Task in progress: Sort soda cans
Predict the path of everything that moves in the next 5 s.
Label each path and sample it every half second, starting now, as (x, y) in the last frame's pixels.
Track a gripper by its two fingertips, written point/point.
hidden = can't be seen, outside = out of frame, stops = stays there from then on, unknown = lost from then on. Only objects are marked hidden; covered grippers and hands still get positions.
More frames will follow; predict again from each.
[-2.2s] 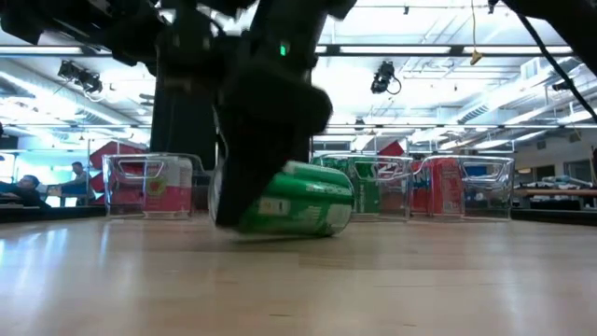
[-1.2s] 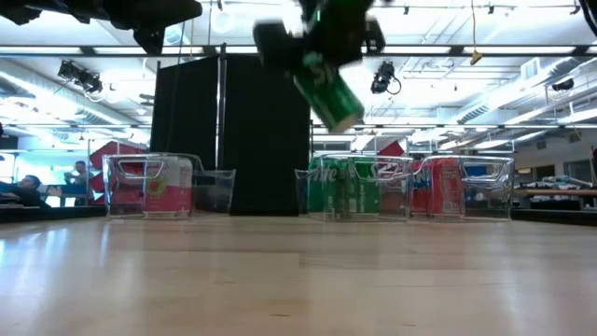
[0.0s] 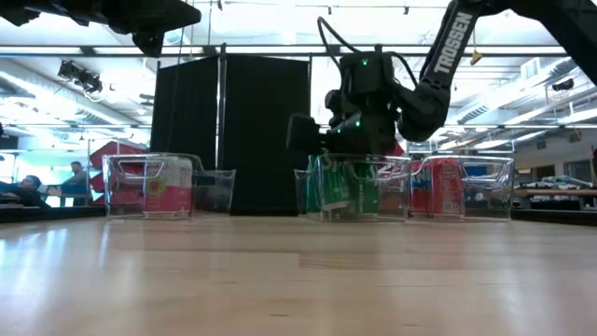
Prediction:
robot's left gripper: (199, 14)/(199, 13) (198, 16)/(198, 15) (198, 16)/(198, 16) (196, 26)/(196, 25) (195, 31)/(195, 31) (193, 39)/(192, 39) (174, 43)/(174, 43) (54, 24)/(53, 23) outside outside outside
robot's right gripper: (308, 148)/(334, 153) (306, 149)/(338, 153) (308, 107)/(339, 108) (330, 119)/(333, 120) (329, 158)/(331, 158) (317, 112)/(324, 116) (350, 69)/(358, 82) (348, 72)/(356, 86) (347, 88)/(353, 99) stops

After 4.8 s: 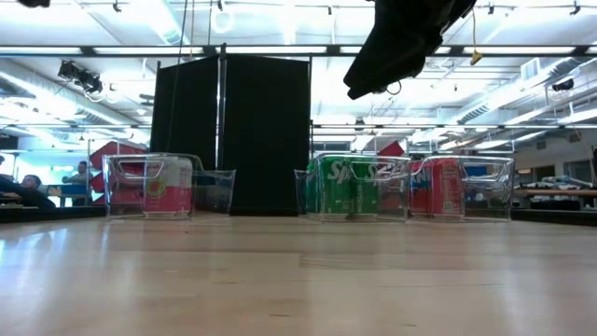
red Fanta can: hidden hidden hidden hidden hidden (65, 158) (229, 166) (292, 172) (330, 176) (340, 178) (354, 180)
robot's left gripper: outside outside outside outside outside (97, 136)/(92, 108) (228, 135)/(229, 113) (300, 138)/(299, 129) (322, 151)/(320, 145) (324, 154)/(319, 148) (332, 148)/(329, 148)
robot's right gripper: (346, 86)/(350, 96) (346, 86)/(350, 96) (347, 86)/(351, 97) (347, 86)/(351, 97) (348, 83)/(351, 95) (374, 44)/(375, 60) (389, 17)/(390, 36) (400, 31)/(404, 45) (402, 40)/(407, 50) stops

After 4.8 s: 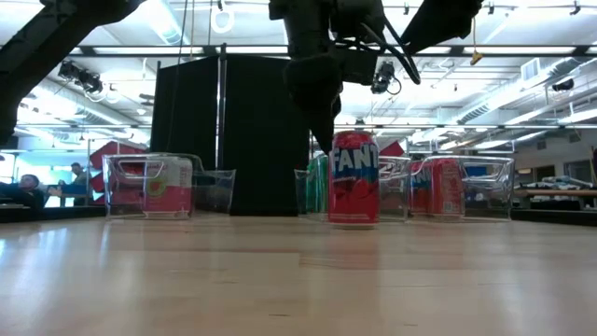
red Fanta can: (354, 179) (354, 180) (354, 180) (354, 180) (354, 180) (354, 180) (355, 179) (361, 176) (366, 168) (380, 157) (420, 189)
robot's left gripper: (329, 153)/(325, 149) (327, 141)/(326, 142) (322, 121)/(322, 120) (280, 81)/(280, 81) (235, 78)/(235, 77) (226, 91)/(226, 91) (225, 93)/(225, 92) (225, 93)/(225, 92) (225, 93)/(225, 92) (222, 99)/(221, 99) (220, 100)/(220, 100)
robot's right gripper: (401, 44)/(406, 53) (412, 37)/(416, 46) (408, 36)/(409, 47) (365, 65)/(367, 76) (357, 99)/(349, 113) (356, 134)/(345, 142) (352, 134)/(344, 141) (356, 144)/(347, 151) (362, 127)/(353, 135) (362, 87)/(354, 95) (367, 90)/(365, 92)

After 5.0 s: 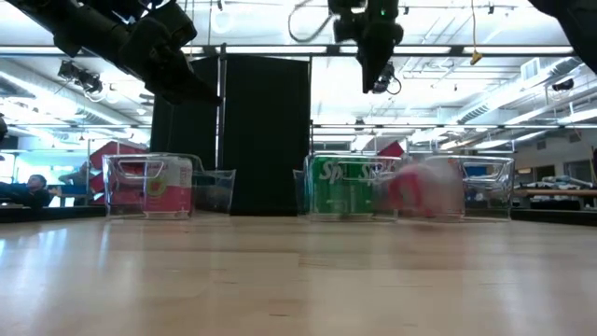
red Fanta can: (420, 189) hidden hidden hidden (595, 203) (595, 203) (585, 203) (543, 203) (474, 203) (390, 203) (350, 203)
robot's left gripper: (220, 100)/(220, 100) (220, 100)/(220, 100) (219, 100)/(219, 99) (213, 109)/(213, 108) (213, 109)/(213, 109) (211, 112)/(211, 112) (208, 116)/(208, 115) (207, 117)/(207, 117) (205, 117)/(205, 116) (204, 115)/(203, 114) (199, 122)/(198, 121)
robot's right gripper: (367, 90)/(365, 92) (360, 77)/(359, 83) (368, 74)/(379, 88) (459, 99)/(462, 101) (589, 146)/(589, 146) outside (484, 165)/(484, 165) (484, 128)/(486, 128) (503, 188)/(503, 188) (361, 120)/(372, 130) (352, 183)/(355, 184)

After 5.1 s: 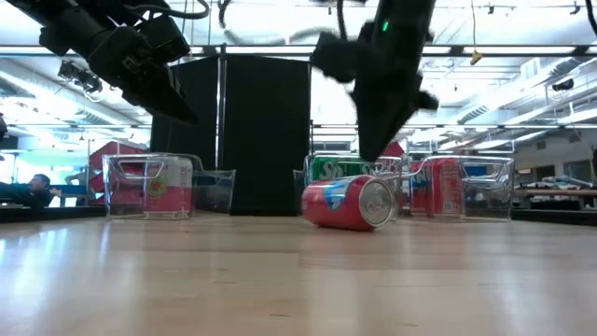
red Fanta can: (348, 203) (354, 203) (356, 203) (392, 175) (428, 148) (479, 143) (525, 164) (532, 174) (509, 176) (486, 177) (486, 177)
robot's right gripper: (364, 163)/(366, 163) (355, 157)/(385, 162) (360, 205)/(401, 202) (364, 213)/(388, 211) (427, 125)/(438, 131) (508, 89)/(516, 106) (550, 113)/(561, 122) (531, 119)/(545, 129) (470, 126)/(477, 136) (467, 127)/(469, 134) (483, 149)/(475, 152)

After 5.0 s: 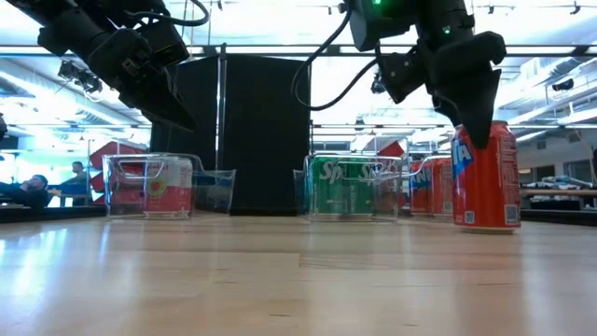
red Fanta can: (486, 177) (474, 144) (385, 98) (389, 126) (394, 148) (392, 166) (395, 183) (396, 187) stops
robot's left gripper: (195, 126)/(195, 126) (195, 126)/(195, 125) (195, 126)/(195, 125) (194, 127)/(194, 127) (191, 131)/(190, 131) (187, 135)/(187, 134) (185, 137)/(184, 136) (185, 137)/(184, 136) (185, 137)/(185, 136) (201, 110)/(201, 109) (153, 63)/(153, 63)
robot's right gripper: (483, 149)/(475, 152) (471, 112)/(463, 122) (389, 76)/(389, 80) (391, 108)/(382, 105) (399, 132)/(388, 129) (395, 148)/(384, 145) (401, 169)/(389, 166) (400, 175)/(388, 169) (388, 155)/(379, 148) (334, 105)/(335, 106) (256, 66)/(256, 67)

